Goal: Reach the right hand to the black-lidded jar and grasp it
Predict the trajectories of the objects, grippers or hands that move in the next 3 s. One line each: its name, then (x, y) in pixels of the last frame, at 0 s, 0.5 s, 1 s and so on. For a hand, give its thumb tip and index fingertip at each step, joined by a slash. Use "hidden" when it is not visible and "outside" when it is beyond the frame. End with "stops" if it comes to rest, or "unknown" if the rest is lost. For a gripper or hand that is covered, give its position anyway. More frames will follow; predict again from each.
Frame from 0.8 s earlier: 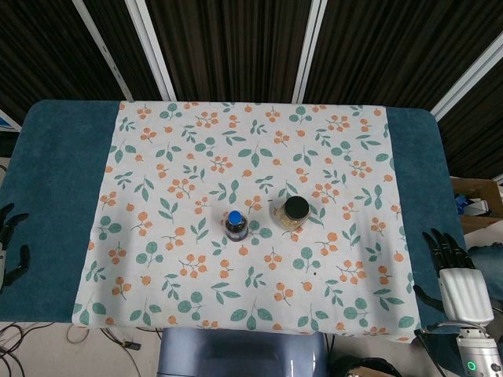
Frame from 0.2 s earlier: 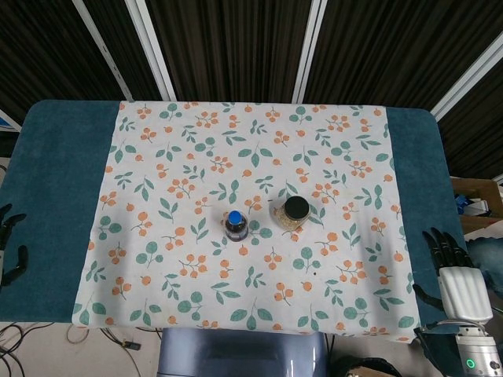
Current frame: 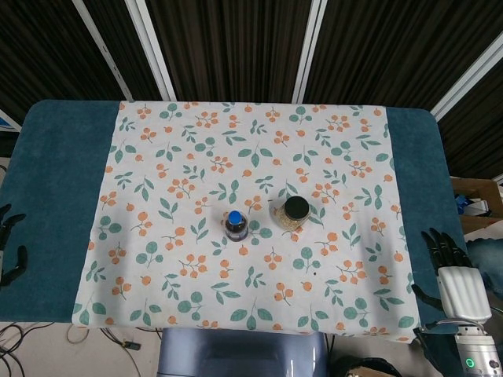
left robot hand: (22, 247)/(25, 215) (22, 246)/(25, 214) (20, 245)/(22, 214) (18, 244)/(20, 214) (15, 244)/(17, 213) stops
right robot hand: (412, 285)/(421, 232) (397, 276)/(408, 222) (355, 241)/(361, 189) (315, 225)/(314, 176) (290, 227)/(286, 180) (283, 233)/(277, 191) (284, 238)/(277, 201)

